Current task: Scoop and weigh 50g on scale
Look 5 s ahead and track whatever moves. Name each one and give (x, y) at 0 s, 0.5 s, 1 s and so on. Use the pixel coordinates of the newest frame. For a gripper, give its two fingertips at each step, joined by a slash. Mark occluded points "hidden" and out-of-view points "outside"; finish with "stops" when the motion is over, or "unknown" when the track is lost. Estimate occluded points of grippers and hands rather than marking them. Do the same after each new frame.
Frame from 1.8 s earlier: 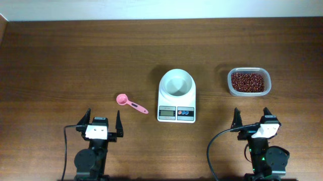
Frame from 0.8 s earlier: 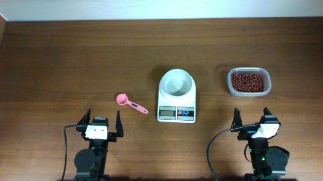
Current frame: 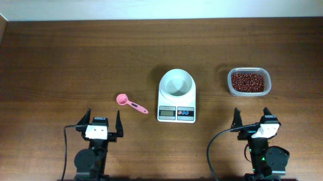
robot's left gripper: (90, 109)/(118, 111) (87, 109)/(115, 110) (80, 104)/(111, 104) (78, 102)/(111, 103) (73, 75)/(109, 80) (73, 34)/(110, 41) (68, 17)/(108, 25) (70, 23)/(105, 23) (63, 54)/(92, 43) (77, 69)/(104, 60) (107, 76)/(129, 67)

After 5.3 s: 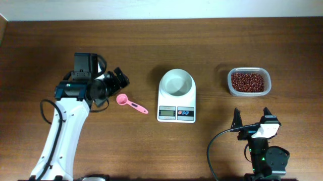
pink measuring scoop: (130, 103) (130, 103) (130, 103) (130, 103) (130, 103) (131, 102) (131, 101) (131, 97) (131, 94) stops
robot's left gripper: (109, 95)/(128, 80) (106, 113)/(119, 91) (112, 112)/(118, 100) (114, 108)/(118, 100) (118, 108)/(120, 104) (120, 105)/(120, 105) (121, 106)/(121, 106) (118, 98)/(119, 98) (118, 96)/(118, 96) stops
robot's right gripper: (237, 109)/(263, 109) (237, 109)/(263, 109) (237, 109)/(263, 109) (237, 109)/(263, 109) (237, 109)/(263, 109) (237, 109)/(263, 109) (237, 109)/(263, 109) (237, 109)/(263, 109) (236, 109)/(263, 108) (239, 105)/(238, 112) (236, 105)/(243, 106)

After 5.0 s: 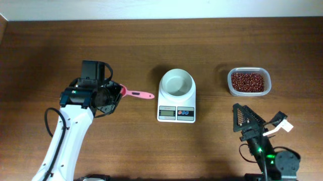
pink measuring scoop: (132, 93) (133, 94) (141, 98) (150, 102) (158, 106) (161, 107) (163, 108) stops
robot's left gripper: (120, 96)/(120, 96) (121, 97)/(121, 97) (129, 101)/(129, 101) (140, 105)/(140, 105) (147, 107)/(147, 107) (152, 109)/(152, 109) (152, 109)/(152, 109) (153, 109)/(154, 109) (154, 110)/(154, 110) (154, 110)/(154, 110) (149, 114)/(156, 104)
robot's right gripper: (236, 105)/(243, 106) (215, 92)/(223, 102) (183, 101)/(190, 103) (169, 110)/(177, 109) (162, 109)/(171, 110) (164, 107)/(169, 109) (164, 107)/(168, 109) stops

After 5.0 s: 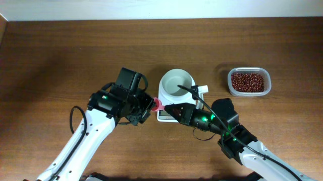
pink measuring scoop: (165, 108) (168, 113) (172, 119) (180, 118) (195, 109) (199, 96) (209, 73) (204, 71) (198, 70) (198, 62) (198, 59)
robot's left gripper: (150, 113)/(156, 105) (143, 119)/(157, 97) (140, 117)/(154, 96) (140, 117)/(154, 96) (139, 117)/(154, 96) (139, 117)/(154, 95) (139, 117)/(154, 96) (139, 117)/(154, 95) (139, 117)/(154, 96) (139, 117)/(154, 96) (135, 116)/(154, 99)
robot's right gripper: (166, 108)/(166, 108) (169, 114)/(169, 114) (173, 120)/(173, 120) (174, 122)/(175, 122) (198, 111)/(198, 111) (201, 102)/(201, 102) (221, 78)/(221, 78) (209, 82)/(209, 82) (204, 74)/(204, 74) (205, 66)/(205, 66) (205, 65)/(205, 64)

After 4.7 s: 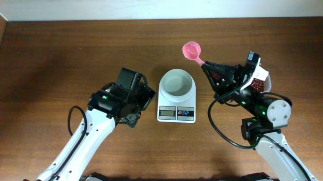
pink measuring scoop: (198, 59) (198, 59) (198, 59) (198, 59) (201, 44) (222, 87) (244, 87) (251, 84) (251, 84) (250, 84) (248, 84)
robot's left gripper: (138, 116)/(152, 94) (132, 111)/(153, 103) (164, 117)/(176, 119) (171, 115)/(171, 115) (160, 113)/(186, 116) stops
robot's right gripper: (205, 65)/(205, 65) (205, 64)/(205, 64) (205, 64)/(205, 64) (205, 64)/(205, 64) (206, 48)/(207, 48) (220, 86)/(221, 86) (249, 83)/(249, 83) (256, 81)/(256, 81) (248, 86)/(248, 86) (250, 86)/(250, 86) (247, 85)/(247, 85)

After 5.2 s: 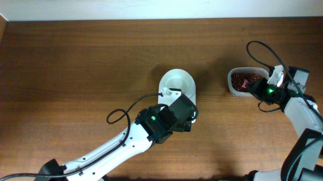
pink measuring scoop: (248, 84) (251, 84) (254, 84) (257, 84) (254, 81) (232, 81) (215, 84) (208, 86) stops
robot's left gripper: (160, 113)/(186, 116) (160, 113)/(186, 116) (160, 113)/(186, 116) (160, 113)/(186, 116) (160, 113)/(186, 116) (160, 113)/(186, 116) (160, 113)/(186, 116) (160, 113)/(186, 116) (169, 109)/(183, 111) (177, 113)/(177, 113) (179, 111)/(179, 111)
robot's right gripper: (247, 85)/(247, 85) (257, 85)/(257, 85) (255, 84)/(255, 84) (262, 85)/(262, 85) (259, 82)/(259, 82) (237, 82)/(237, 82) (219, 85)/(219, 85) (214, 86)/(214, 86) stops

